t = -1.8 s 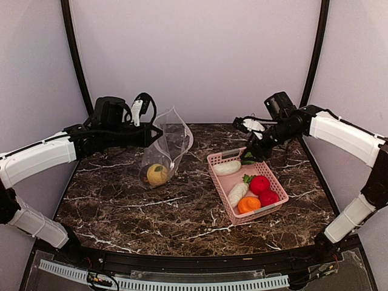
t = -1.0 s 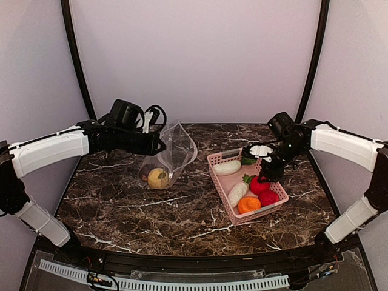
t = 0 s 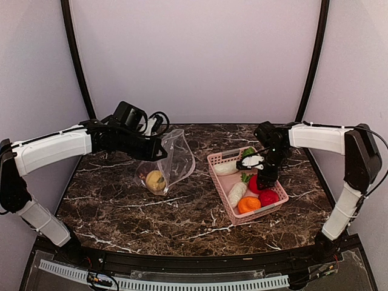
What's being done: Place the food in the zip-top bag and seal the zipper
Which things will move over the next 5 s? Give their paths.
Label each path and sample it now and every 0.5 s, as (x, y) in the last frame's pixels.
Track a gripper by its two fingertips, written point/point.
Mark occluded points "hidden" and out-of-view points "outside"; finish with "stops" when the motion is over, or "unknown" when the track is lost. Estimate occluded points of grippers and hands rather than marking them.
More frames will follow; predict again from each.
clear zip-top bag: (167, 163) (167, 163) (170, 162) (174, 155) (175, 154) (175, 153) (173, 155) (175, 152) (167, 145) (178, 162) (178, 158)
yellow toy fruit: (155, 181) (155, 180) (157, 179) (167, 177) (168, 178) (169, 180) (167, 179) (166, 178) (169, 171) (174, 178) (181, 184)
bright red round fruit: (258, 184) (253, 175) (231, 148) (205, 131) (191, 130) (187, 141) (173, 175) (170, 175) (167, 170) (166, 180) (173, 184)
robot's left gripper: (166, 155)/(166, 155) (167, 156)/(167, 156) (177, 152)/(177, 152) (180, 140)/(180, 140) (180, 141)/(180, 141) (174, 137)/(174, 137) (174, 136)/(174, 136) (172, 137)/(173, 137) (164, 137)/(164, 137) (173, 147)/(173, 147) (165, 137)/(165, 137)
robot's right gripper: (260, 188)/(262, 174) (258, 177)/(260, 165) (237, 149)/(238, 135) (211, 134)/(209, 122) (196, 135)/(196, 127) (191, 143)/(194, 133) (181, 158)/(187, 138) (214, 139)/(218, 113) (243, 158)/(247, 137) (248, 167)/(252, 148) (257, 187)/(260, 170)

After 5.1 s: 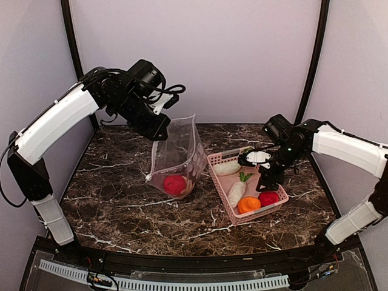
clear zip-top bag: (178, 158) (179, 159) (182, 161) (182, 163) (181, 163) (170, 157) (154, 151) (174, 167) (182, 162) (189, 158) (189, 158)
yellow toy fruit: (182, 185) (183, 185) (184, 185) (186, 186) (187, 186) (175, 179) (144, 171) (148, 185) (162, 185) (177, 186) (176, 186)
bright red round fruit: (174, 185) (176, 185) (177, 187) (178, 189) (178, 189) (167, 183) (147, 173) (160, 186) (172, 184) (186, 184) (185, 184)
darker red apple: (269, 199) (269, 199) (269, 199) (270, 198) (270, 197) (267, 192) (255, 173) (233, 151) (207, 138) (195, 141) (194, 160)
robot's left gripper: (165, 138)/(166, 138) (171, 144)/(171, 144) (174, 144)/(174, 144) (173, 147)/(174, 147) (174, 149)/(174, 149) (156, 139)/(156, 139) (163, 143)/(163, 143) (185, 151)/(185, 151) (186, 140)/(186, 140) (186, 137)/(186, 137) (186, 135)/(186, 135)
robot's right gripper: (258, 190)/(261, 172) (263, 198)/(266, 181) (266, 201)/(270, 184) (267, 204)/(271, 190) (267, 203)/(271, 190) (264, 197)/(267, 185) (254, 180)/(257, 168) (233, 149)/(232, 136) (207, 147)/(203, 132) (195, 145)/(192, 131) (197, 155)/(195, 137)

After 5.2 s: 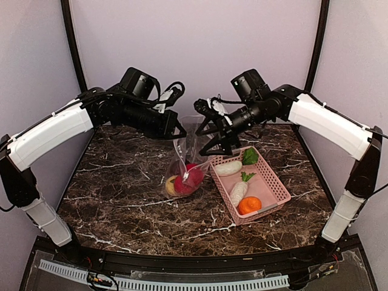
clear zip-top bag: (189, 158) (189, 158) (185, 157) (182, 159) (182, 162) (181, 156) (177, 153) (174, 155) stops
yellow toy fruit: (175, 186) (175, 186) (175, 190) (173, 192) (169, 190) (167, 189) (164, 188) stops
bright red round fruit: (184, 184) (183, 185) (182, 185) (182, 183) (183, 180) (181, 178) (176, 176) (176, 177) stops
darker red apple: (193, 174) (192, 176) (188, 170) (188, 164) (192, 163) (187, 161) (181, 158) stops
robot's left gripper: (186, 135)/(186, 135) (185, 137)/(185, 137) (177, 138)/(177, 138) (170, 127)/(170, 127) (173, 139)/(173, 139) (174, 132)/(174, 132) (167, 129)/(167, 129) (163, 134)/(163, 134) (164, 135)/(165, 135) (165, 138)/(165, 138) (165, 139)/(165, 139)
robot's right gripper: (201, 154)/(197, 135) (208, 171)/(201, 151) (195, 147)/(195, 146) (191, 143)/(191, 143) (196, 155)/(193, 138) (233, 133)/(234, 114) (255, 170)/(257, 155) (254, 191)/(255, 177) (248, 202)/(250, 188) (248, 212)/(251, 196) (250, 213)/(253, 199)

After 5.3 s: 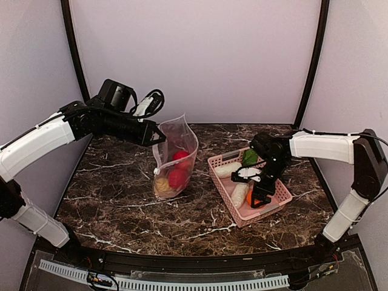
orange toy fruit: (257, 198) (245, 154) (217, 109) (188, 118) (178, 149) (169, 182) (168, 182) (169, 184) (170, 186) stops
robot's left gripper: (165, 139)/(165, 139) (168, 139)/(169, 139) (172, 136)/(172, 136) (172, 135)/(172, 135) (171, 134)/(171, 134) (171, 135)/(171, 135) (171, 135)/(171, 135) (170, 124)/(170, 124) (168, 132)/(168, 132) stops
robot's right gripper: (253, 206)/(256, 190) (240, 164)/(242, 147) (213, 117)/(212, 98) (182, 129)/(180, 111) (179, 137)/(178, 116) (187, 144)/(183, 119) (191, 166)/(186, 150) (181, 143)/(180, 143) (189, 155)/(185, 137) (236, 161)/(236, 149) (247, 186)/(246, 174)

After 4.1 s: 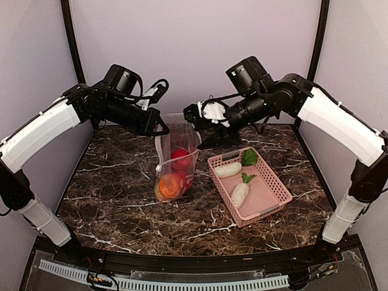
wrinkled white radish with green leaves: (241, 192) (241, 192) (241, 192) (240, 192) (239, 192) (240, 192) (245, 194) (249, 196) (251, 201) (244, 175) (220, 134)
robot's left gripper: (168, 132)/(168, 132) (169, 133)/(169, 133) (170, 135)/(170, 135) (170, 140)/(170, 140) (169, 141)/(169, 141) (169, 142)/(169, 142) (170, 143)/(170, 143) stops
robot's right gripper: (199, 148)/(196, 131) (242, 173)/(241, 161) (246, 188)/(244, 176) (246, 200)/(241, 186) (243, 200)/(237, 186) (248, 203)/(242, 188) (252, 193)/(247, 179) (252, 193)/(247, 176) (246, 207)/(240, 193) (245, 189)/(241, 180) (225, 139)/(222, 127)

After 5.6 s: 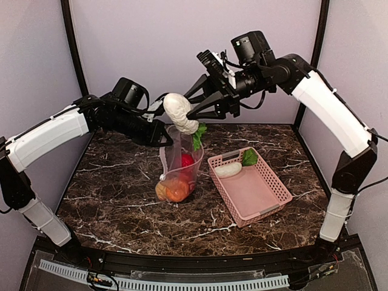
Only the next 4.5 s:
clear zip-top bag: (180, 162) (179, 162) (178, 162) (177, 162) (176, 163) (176, 163) (174, 175) (174, 177) (173, 166) (171, 155)
yellow toy fruit: (165, 190) (164, 190) (164, 190) (164, 190) (164, 190) (164, 190) (160, 201) (160, 202) hidden hidden
bright red round fruit: (184, 182) (184, 182) (184, 182) (183, 182) (181, 184) (179, 185) (174, 194) (174, 194) (169, 186) (164, 178)
darker red apple: (186, 163) (184, 162) (183, 165) (183, 167) (183, 168) (184, 169) (192, 179) (192, 181) (190, 175) (187, 169)
orange toy fruit: (177, 190) (176, 190) (176, 190) (176, 190) (176, 191) (176, 191) (165, 196) (165, 196) (161, 186) (157, 175)
wrinkled white radish with green leaves: (182, 116) (175, 128) (173, 147) (179, 158) (185, 164) (187, 169) (186, 176) (187, 176) (184, 170) (180, 163)
robot's left gripper: (172, 143)/(172, 143) (173, 142)/(173, 142) (173, 142)/(173, 142) (171, 142)/(172, 142) (171, 142)/(171, 142) (170, 142)/(170, 142) (163, 135)/(169, 135) (166, 143)/(172, 143) (167, 135)/(167, 135) (171, 127)/(171, 127)
robot's right gripper: (188, 116)/(181, 104) (179, 129)/(173, 118) (175, 149)/(170, 138) (180, 159)/(175, 142) (185, 173)/(176, 155) (181, 168)/(181, 168) (176, 157)/(176, 156) (176, 158)/(176, 157) (179, 162)/(179, 162) (198, 145)/(195, 131)

